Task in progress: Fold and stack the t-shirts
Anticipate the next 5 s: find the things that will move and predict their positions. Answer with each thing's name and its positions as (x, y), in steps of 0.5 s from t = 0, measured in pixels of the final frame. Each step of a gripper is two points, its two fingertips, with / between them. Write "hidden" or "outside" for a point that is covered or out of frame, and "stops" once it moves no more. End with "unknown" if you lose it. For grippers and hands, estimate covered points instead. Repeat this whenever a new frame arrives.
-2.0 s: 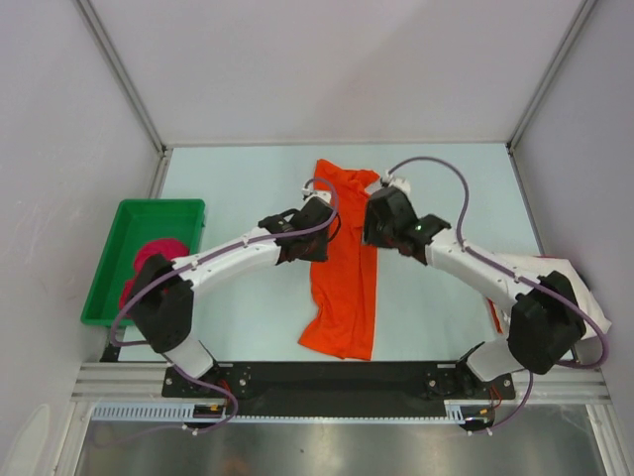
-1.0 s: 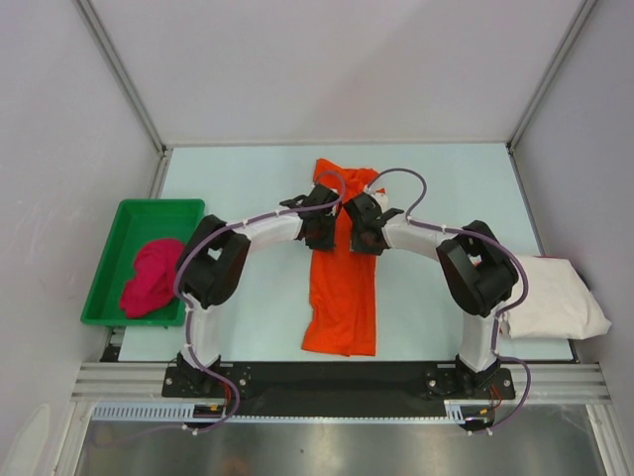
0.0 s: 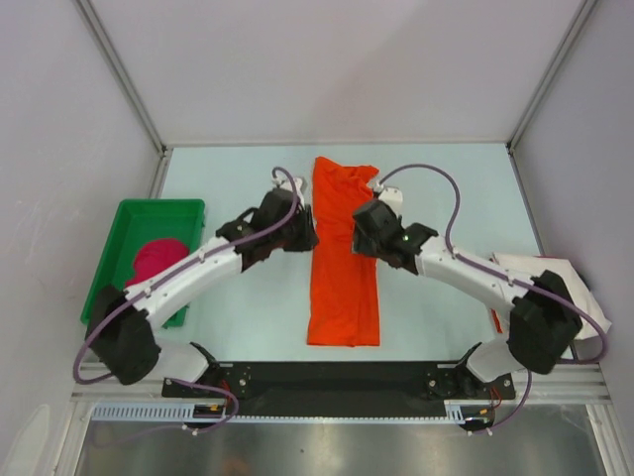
robot's left gripper: (311, 241)/(318, 241) (296, 314)/(300, 314) (298, 320)/(305, 320) (298, 321)/(305, 321) (297, 325)/(303, 325) (303, 331)/(312, 332) (310, 336)/(310, 336) (308, 342)/(308, 342) (296, 354)/(296, 354) (309, 324)/(309, 324) (300, 278)/(300, 278)
robot's right gripper: (358, 243)/(378, 245) (378, 316)/(396, 318) (369, 333)/(386, 336) (375, 337)/(389, 339) (375, 336)/(387, 338) (375, 337)/(387, 338) (376, 337)/(384, 339) (376, 342)/(376, 342) (377, 364)/(377, 364) (390, 326)/(390, 326) (390, 276)/(390, 276)

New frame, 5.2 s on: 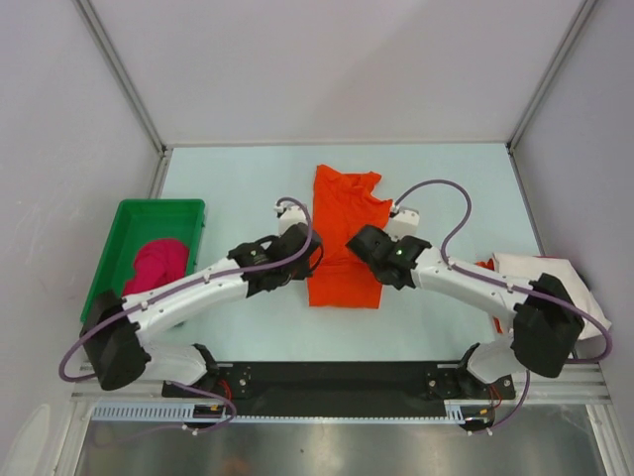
robot's left gripper: (303, 264)/(303, 264) (309, 228)/(309, 228) (312, 224)/(312, 224) (315, 216)/(315, 216) (311, 200)/(313, 200) (327, 245)/(327, 245) (326, 251)/(326, 251) (320, 247)/(322, 247) (319, 256)/(322, 256) (314, 268)/(318, 268) (307, 269)/(312, 268)
robot's right gripper: (389, 262)/(389, 262) (381, 227)/(381, 227) (382, 226)/(382, 226) (382, 227)/(387, 228) (369, 216)/(369, 216) (364, 247)/(364, 247) (363, 226)/(363, 226) (369, 210)/(376, 212) (362, 260)/(372, 261) (358, 268)/(370, 270) (376, 265)/(389, 268)

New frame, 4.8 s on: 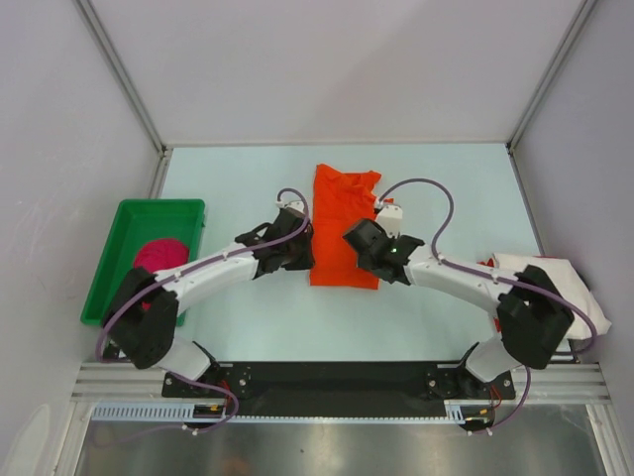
orange t-shirt: (348, 227) (348, 227) (348, 227) (348, 227) (348, 227) (350, 236) (350, 257) (351, 264) stops
robot's left gripper: (308, 263)/(313, 262) (305, 279)/(312, 278) (308, 280)/(316, 279) (309, 282)/(316, 281) (313, 285)/(313, 285) (312, 296)/(312, 296) (310, 337)/(310, 337) (297, 319)/(308, 319) (303, 322)/(310, 322) (306, 325)/(315, 326) (321, 326)/(322, 326)
robot's right gripper: (366, 257)/(379, 259) (386, 286)/(401, 289) (380, 282)/(394, 286) (374, 284)/(387, 288) (375, 283)/(377, 284) (375, 297)/(375, 297) (374, 326)/(374, 326) (376, 332)/(376, 332) (382, 334)/(382, 334) stops

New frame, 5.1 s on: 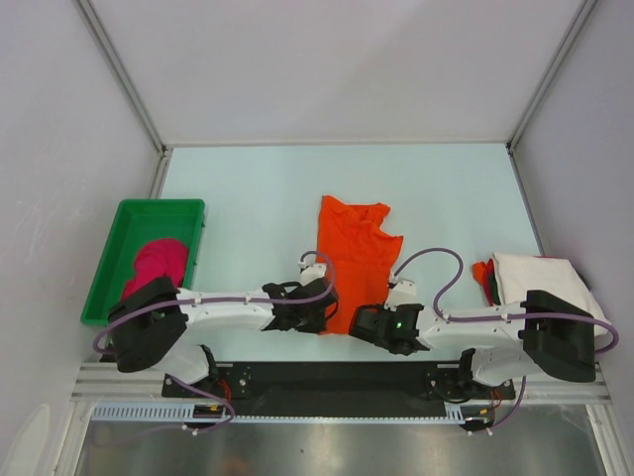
orange t-shirt: (353, 267) (342, 279) (341, 278) (342, 264) (342, 249) (342, 244) stops
robot's left gripper: (321, 327)/(321, 327) (302, 343)/(302, 343) (306, 339)/(306, 339) (306, 303)/(306, 303) (304, 251)/(304, 251) (302, 221)/(302, 221) (307, 218)/(307, 218) (301, 200)/(310, 199) (319, 217)/(319, 217) (319, 211)/(320, 211) (314, 214)/(315, 214)
robot's right gripper: (382, 334)/(382, 334) (382, 335)/(382, 335) (383, 333)/(383, 333) (389, 299)/(389, 299) (386, 245)/(386, 245) (376, 216)/(376, 216) (375, 218)/(375, 218) (361, 210)/(375, 213) (353, 232)/(353, 232) (355, 212)/(355, 212) (364, 217)/(364, 217)

